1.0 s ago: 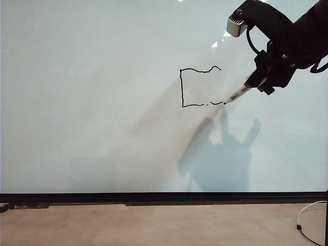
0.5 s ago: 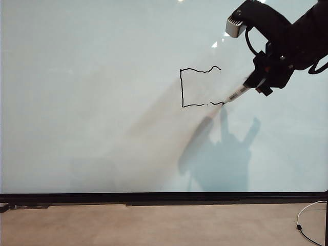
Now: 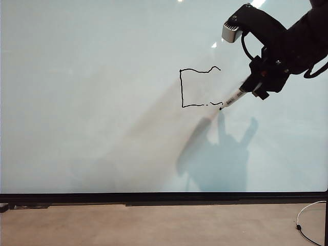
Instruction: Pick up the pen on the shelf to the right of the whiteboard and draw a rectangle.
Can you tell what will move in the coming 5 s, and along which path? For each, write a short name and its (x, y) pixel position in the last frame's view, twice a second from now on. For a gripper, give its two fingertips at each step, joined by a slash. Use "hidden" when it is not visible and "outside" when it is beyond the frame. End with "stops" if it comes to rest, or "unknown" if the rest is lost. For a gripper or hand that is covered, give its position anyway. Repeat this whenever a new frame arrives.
white marker pen with black tip: (241, 93) (242, 80) (243, 71) (245, 59) (244, 52) (256, 40) (300, 39) (324, 44) (327, 63) (327, 80) (327, 89)
robot's right gripper: (242, 87)/(244, 85) (243, 74)/(244, 72) (244, 65)/(246, 63) (246, 53)/(248, 50) (243, 46)/(245, 44) (258, 31)/(261, 29) (307, 29)/(310, 28) outside outside outside outside

